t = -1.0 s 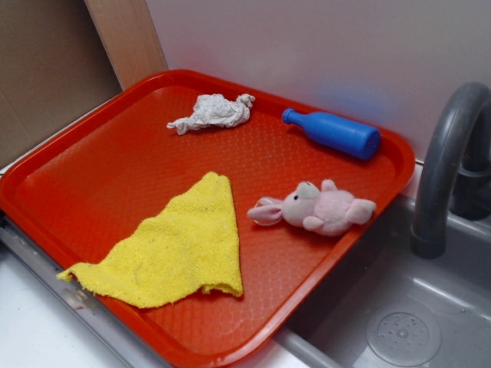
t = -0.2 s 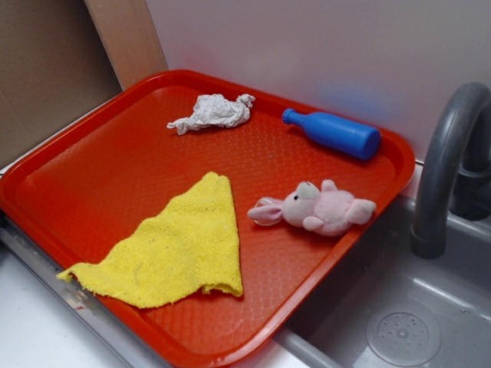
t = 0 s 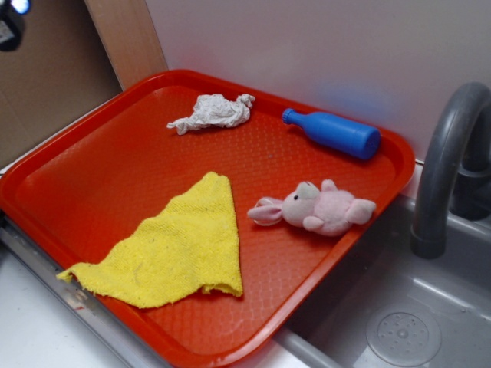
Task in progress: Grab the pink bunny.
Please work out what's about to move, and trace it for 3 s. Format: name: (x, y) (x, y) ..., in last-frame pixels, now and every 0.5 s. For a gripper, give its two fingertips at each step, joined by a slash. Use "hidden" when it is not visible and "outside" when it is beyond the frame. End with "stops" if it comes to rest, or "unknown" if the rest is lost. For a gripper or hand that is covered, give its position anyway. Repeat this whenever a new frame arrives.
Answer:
pink plush bunny: (315, 209) (315, 209) (315, 209) (315, 209) (289, 179) (256, 141) (222, 103)
black robot gripper: (9, 47)/(25, 11) (133, 116)/(164, 68) (242, 186)/(272, 132) (273, 237)/(301, 182) (259, 216)/(282, 169) (233, 178)/(251, 139) (208, 140)/(219, 110)

